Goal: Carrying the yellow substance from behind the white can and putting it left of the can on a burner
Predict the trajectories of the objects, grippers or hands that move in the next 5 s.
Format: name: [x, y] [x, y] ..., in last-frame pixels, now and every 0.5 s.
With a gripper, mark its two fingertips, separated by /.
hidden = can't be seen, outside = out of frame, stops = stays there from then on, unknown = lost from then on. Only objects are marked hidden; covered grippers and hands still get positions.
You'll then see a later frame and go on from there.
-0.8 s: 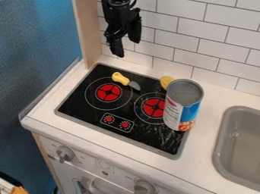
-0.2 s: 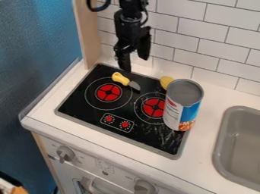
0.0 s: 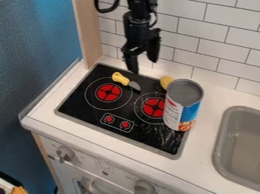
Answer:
yellow toy corn cob: [173, 86] [173, 86] [173, 86] hidden hidden [171, 67] [140, 66] [105, 68] [93, 81] [95, 94] [96, 97]
black robot gripper: [135, 73]/[154, 62] [156, 80]/[177, 73] [169, 88]/[191, 84] [168, 95]/[189, 90] [169, 95]/[187, 91] [163, 81]/[181, 76] [131, 75]/[150, 71] [96, 76]/[116, 74] [84, 89]/[103, 86] [86, 101]/[105, 98] [84, 103]/[108, 99]

